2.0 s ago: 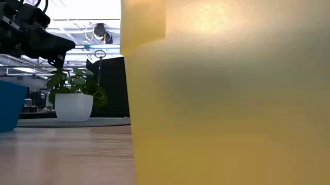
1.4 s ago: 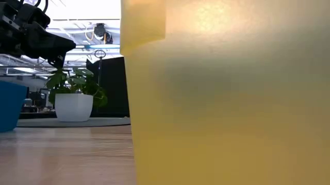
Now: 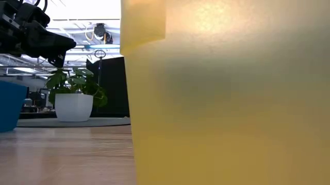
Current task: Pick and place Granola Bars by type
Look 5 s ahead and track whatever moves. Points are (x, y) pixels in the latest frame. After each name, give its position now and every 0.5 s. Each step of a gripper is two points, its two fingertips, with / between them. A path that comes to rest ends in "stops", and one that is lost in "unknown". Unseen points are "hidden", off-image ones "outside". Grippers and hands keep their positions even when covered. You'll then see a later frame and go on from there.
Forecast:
robot's right gripper: (257, 59)/(257, 59) (236, 36)/(236, 36) (290, 79)/(288, 81) outside outside outside outside (280, 34)/(280, 34) (237, 31)/(237, 31) (240, 31)/(240, 31) (235, 44)/(235, 44)

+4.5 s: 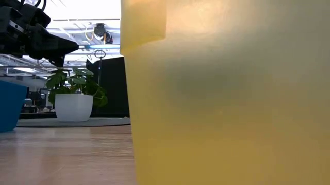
robot's right gripper: (240, 31)/(240, 31) (235, 44)/(235, 44) (245, 25)/(236, 37) outside outside outside outside outside outside outside (314, 113)/(319, 120)

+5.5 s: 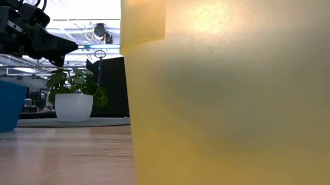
robot's right gripper: (316, 122)/(319, 127) (300, 111)/(300, 111) (251, 21)/(251, 21) (226, 43)/(225, 45) (252, 53)/(245, 70) (283, 98)/(280, 105) (289, 113)/(288, 125) (279, 104)/(278, 117) (278, 114)/(278, 127) (282, 127)/(282, 129) (272, 91)/(272, 91)

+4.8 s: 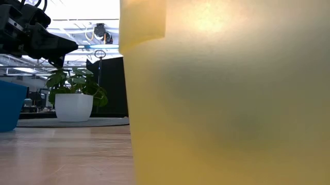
translucent yellow bin: (228, 91) (224, 91) (228, 92) (232, 92) (254, 103) (254, 103) (253, 103) (250, 104) stops
robot's right gripper: (277, 118)/(277, 118) (263, 54)/(263, 54) (229, 14)/(229, 14) (241, 105)/(239, 109) (230, 56)/(226, 62) (236, 62)/(236, 62) (207, 102)/(207, 102) (202, 51)/(202, 51) (250, 16)/(250, 16) (248, 30)/(248, 30) (245, 43)/(245, 43)

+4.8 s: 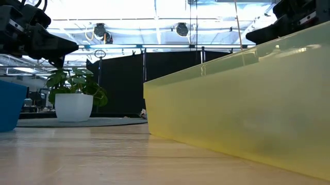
blue-wrapped granola bar: (148, 115) (148, 115) (148, 115) (148, 115) (148, 115) (147, 115) (145, 115) (145, 111) (145, 105) (145, 98) (101, 68)
robot's left gripper: (77, 49)/(75, 47) (77, 49)/(75, 47) (88, 47)/(87, 46) (124, 43)/(125, 43) (142, 87)/(144, 86) (146, 110)/(152, 109) (146, 107)/(150, 108) (138, 109)/(142, 110) (141, 113)/(143, 113) (143, 105)/(144, 105) (125, 57)/(125, 57)
robot's right gripper: (246, 34)/(246, 34) (244, 47)/(244, 47) stops

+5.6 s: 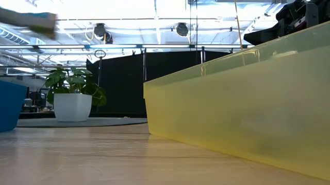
robot's left gripper: outside outside outside outside (85, 2)/(88, 1) (153, 15)/(155, 13) (185, 68)/(187, 66) (176, 93)/(179, 91) (169, 101)/(172, 99) (165, 111)/(168, 110) (168, 116)/(171, 115)

